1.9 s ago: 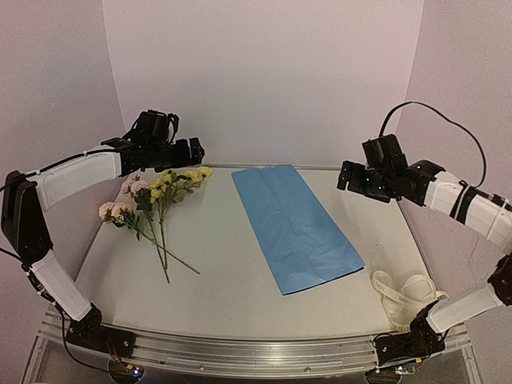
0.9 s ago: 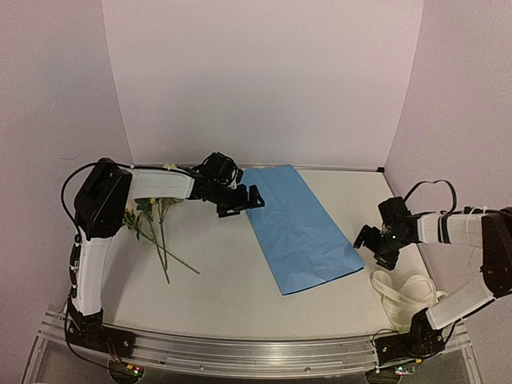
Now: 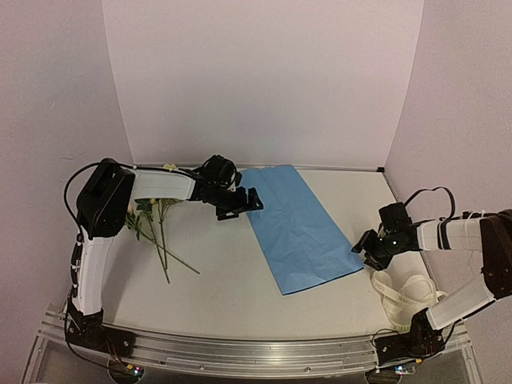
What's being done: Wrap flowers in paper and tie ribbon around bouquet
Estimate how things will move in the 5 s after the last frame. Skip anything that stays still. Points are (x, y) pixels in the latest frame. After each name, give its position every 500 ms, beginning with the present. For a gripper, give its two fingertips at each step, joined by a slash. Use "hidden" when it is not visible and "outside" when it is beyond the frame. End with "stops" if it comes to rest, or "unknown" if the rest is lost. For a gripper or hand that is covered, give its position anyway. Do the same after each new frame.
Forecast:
blue wrapping paper: (295, 229) (295, 229) (295, 228) (289, 229) (279, 230) (269, 232) (262, 233) (259, 234) (255, 235) (242, 219) (240, 221)
left gripper: (238, 216)/(263, 208) (238, 215)/(263, 207) (239, 215)/(263, 206) (235, 208)/(258, 197) (229, 195)/(250, 182) (222, 182)/(241, 167) (222, 178)/(238, 164) (230, 185)/(239, 174) (235, 189)/(238, 185) (215, 180)/(216, 178) (217, 182)/(219, 179)
right gripper: (352, 250)/(366, 263) (355, 255)/(362, 261) (356, 251)/(360, 254) (332, 245)/(334, 247) (289, 237)/(292, 240) (247, 230)/(250, 233) (225, 228)/(228, 230) (224, 230)/(227, 233) (230, 233)/(239, 238) (284, 244)/(305, 248) (281, 261)/(299, 269)

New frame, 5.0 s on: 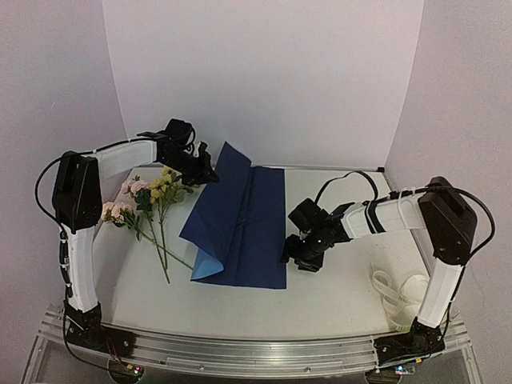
blue wrapping paper: (240, 221) (238, 223) (234, 226) (233, 221) (220, 217) (211, 224) (221, 227) (221, 229) (217, 230) (215, 230) (227, 227)
left gripper: (217, 182)/(218, 179) (218, 185)/(220, 182) (216, 188)/(218, 186) (211, 183)/(212, 181) (179, 181)/(182, 179) (153, 196)/(156, 195) (175, 202)/(178, 201) (174, 207)/(178, 206) (163, 213)/(166, 213) (158, 215)/(162, 215) (167, 211)/(170, 211)
right gripper: (282, 261)/(301, 269) (270, 259)/(284, 268) (268, 257)/(279, 264) (251, 247)/(268, 253) (256, 254)/(278, 258) (274, 258)/(298, 259) (300, 253)/(325, 254) (303, 256)/(327, 260) (296, 272)/(315, 278) (289, 277)/(303, 285) (301, 273)/(311, 280)

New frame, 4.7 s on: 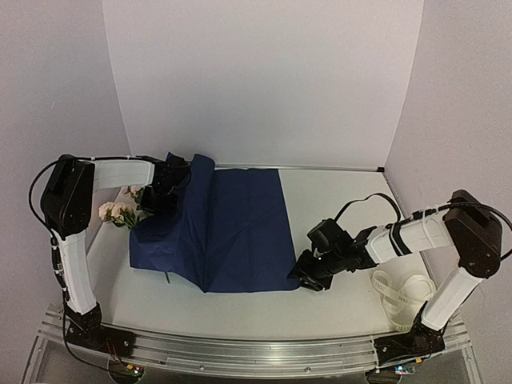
blue wrapping paper: (215, 230) (233, 225) (251, 219) (265, 222) (275, 227) (277, 226) (276, 229) (273, 233) (272, 235) (275, 231) (278, 228)
left gripper: (158, 214)/(162, 214) (171, 209)/(174, 209) (184, 205)/(187, 204) (201, 202)/(205, 201) (218, 199)/(222, 197) (220, 199)/(224, 197) (219, 197)/(222, 196) (218, 202)/(221, 200) (220, 202)/(223, 199) (226, 193)/(229, 191) (231, 185)/(235, 183)
right gripper: (288, 277)/(301, 285) (308, 271)/(317, 277) (328, 266)/(333, 270) (330, 275)/(334, 279) (323, 289)/(330, 293) (324, 283)/(342, 290) (327, 281)/(347, 288) (324, 253)/(344, 260) (322, 240)/(341, 247) (320, 243)/(339, 251) (318, 247)/(337, 255)

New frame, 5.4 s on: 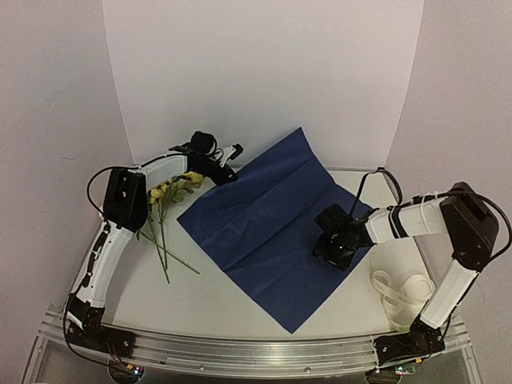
blue wrapping paper: (278, 228) (275, 238) (278, 243) stops
yellow flower stem: (171, 194) (171, 194) (171, 194) (171, 194) (171, 194) (171, 194) (167, 193) (169, 170) (235, 136) (263, 158) (291, 179)
left gripper: (234, 181)/(238, 178) (228, 191)/(231, 188) (219, 185)/(229, 178) (169, 175)/(194, 162) (153, 201)/(180, 188) (149, 227)/(174, 216) (154, 228)/(161, 226) (158, 210)/(164, 208) (225, 182)/(231, 180) (242, 194)/(257, 190) (259, 207)/(284, 199)
right gripper: (313, 254)/(330, 264) (308, 260)/(325, 270) (309, 259)/(329, 269) (301, 237)/(325, 244) (299, 231)/(322, 236) (298, 230)/(321, 235) (299, 235)/(322, 239) (302, 246)/(325, 251) (325, 221)/(345, 230) (321, 222)/(342, 231) (317, 224)/(339, 232)

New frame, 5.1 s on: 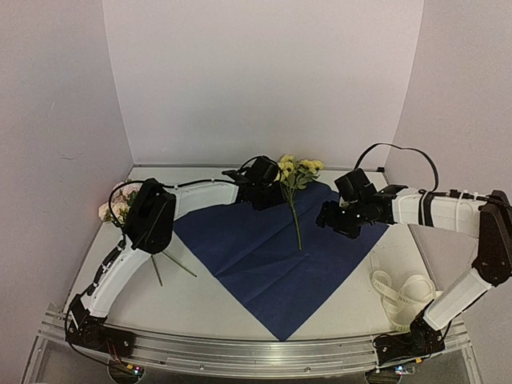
pale pink flower stem: (137, 209) (137, 209) (137, 209) (137, 208) (136, 201) (165, 159) (247, 151) (269, 164) (270, 178) stops
peach flower stem: (129, 222) (129, 222) (129, 222) (129, 222) (128, 212) (157, 170) (236, 162) (259, 174) (259, 186) stops
left gripper: (261, 209)/(287, 201) (170, 213)/(200, 194) (134, 237)/(161, 217) (135, 242)/(152, 231) (136, 233)/(144, 230) (164, 195)/(169, 194) (238, 185)/(243, 183) (261, 197)/(269, 194) (251, 210)/(276, 200) (181, 196)/(211, 179) (150, 239)/(178, 218)
right gripper: (317, 224)/(338, 232) (315, 226)/(338, 233) (315, 226)/(338, 233) (315, 226)/(338, 233) (315, 226)/(338, 233) (319, 226)/(340, 232) (327, 221)/(348, 228) (321, 221)/(343, 228) (314, 225)/(335, 231) (311, 223)/(332, 229) (311, 227)/(333, 232)

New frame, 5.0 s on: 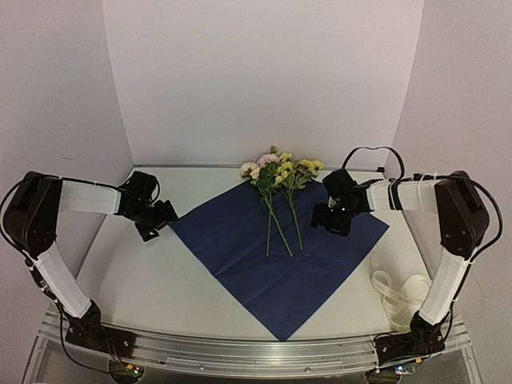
blue wrapping paper: (278, 243) (278, 243) (278, 243) (279, 243) (279, 243) (275, 245) (268, 249) (266, 251) (263, 253) (259, 254) (255, 256)
yellow flower stem: (294, 181) (294, 181) (294, 181) (294, 181) (294, 181) (290, 182) (281, 184) (278, 185) (276, 186) (274, 187) (271, 189)
pale pink flower stem: (270, 177) (270, 177) (270, 177) (270, 177) (270, 177) (265, 178) (254, 182) (251, 183) (248, 185) (246, 186) (243, 187)
peach flower stem: (260, 186) (260, 186) (260, 186) (260, 186) (260, 186) (255, 188) (245, 192) (241, 194) (239, 195) (236, 196) (233, 198)
left gripper: (150, 239)/(178, 218) (159, 238)/(180, 217) (164, 238)/(182, 215) (169, 241)/(184, 216) (175, 240)/(185, 218) (176, 231)/(180, 228) (167, 240)/(170, 236) (165, 243)/(167, 240) (162, 244)/(164, 241) (158, 243)/(161, 240) (154, 244)/(157, 241)
right gripper: (311, 226)/(333, 232) (312, 230)/(334, 235) (313, 228)/(334, 234) (313, 230)/(335, 235) (314, 230)/(335, 235) (311, 230)/(334, 235) (297, 226)/(321, 231) (265, 219)/(292, 222) (248, 221)/(278, 222) (242, 230)/(274, 229) (237, 238)/(270, 237)

